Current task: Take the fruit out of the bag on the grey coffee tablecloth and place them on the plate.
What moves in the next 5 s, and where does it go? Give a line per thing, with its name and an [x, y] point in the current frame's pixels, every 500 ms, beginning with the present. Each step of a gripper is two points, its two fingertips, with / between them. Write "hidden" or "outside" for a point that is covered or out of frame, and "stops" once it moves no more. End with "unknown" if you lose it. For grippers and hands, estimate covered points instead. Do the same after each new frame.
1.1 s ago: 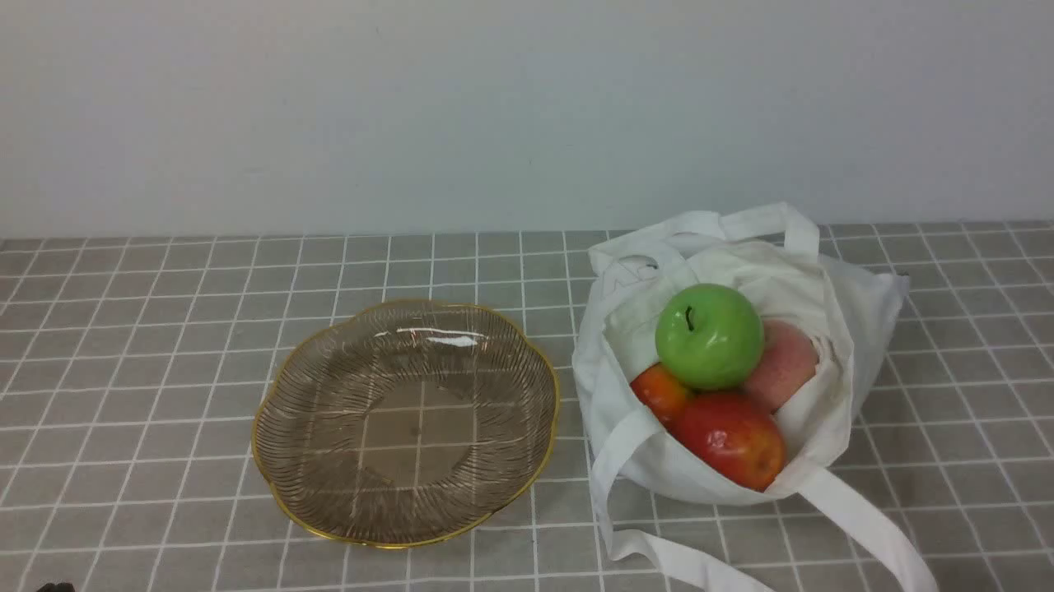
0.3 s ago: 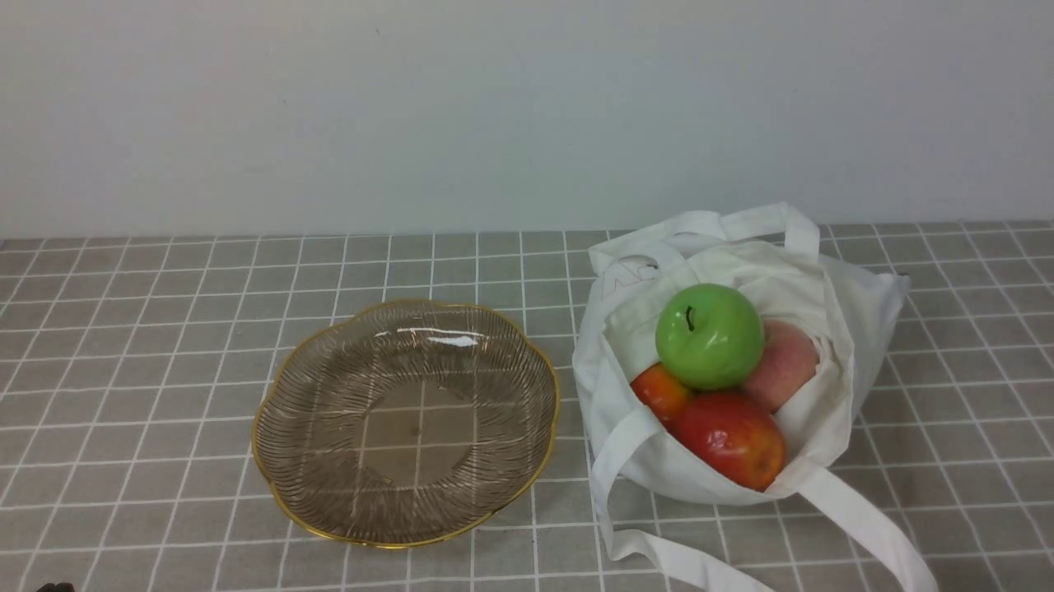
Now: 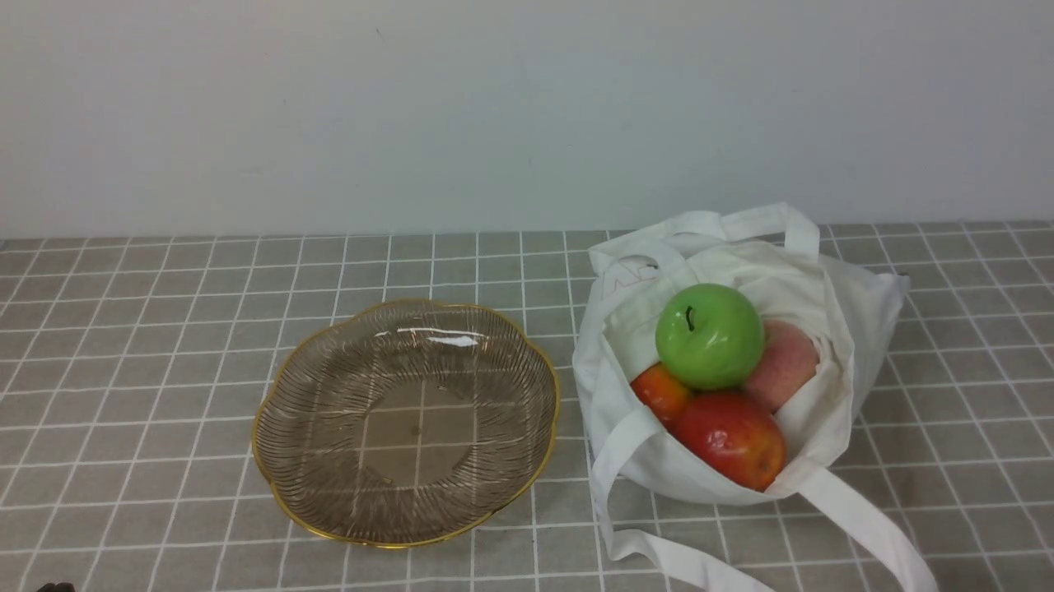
green apple: [710, 337] [710, 337] [710, 337] [710, 337] [710, 337] [712, 342] [717, 351] [683, 362] [572, 378] [461, 394] [409, 437]
large red mango: [728, 441] [728, 441] [728, 441] [728, 441] [728, 441] [731, 447] [737, 459] [740, 467] [736, 465] stops
robot's right gripper: outside outside outside outside [722, 313]/[725, 312] [667, 302]/[736, 263] [662, 335]/[743, 300] [689, 335]/[751, 309] [565, 258]/[629, 238] [410, 373]/[465, 347] [386, 387]/[463, 350]

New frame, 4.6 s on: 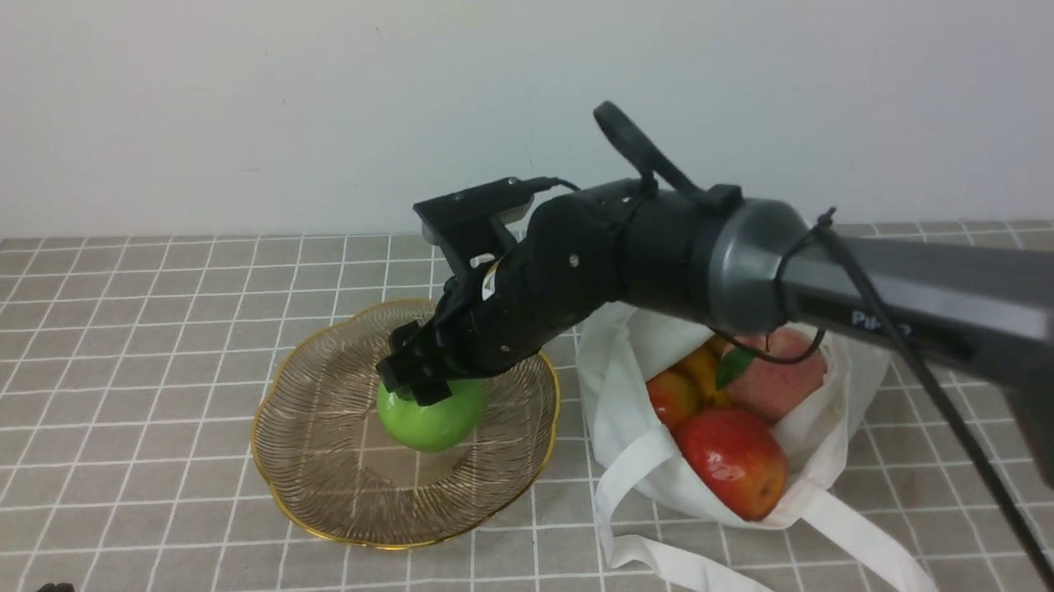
green apple: [432, 398] [401, 451] [381, 480] [379, 472] stops
robot's right gripper: [402, 382]/[459, 355] [410, 367]/[483, 327] outside outside outside outside outside outside outside outside outside

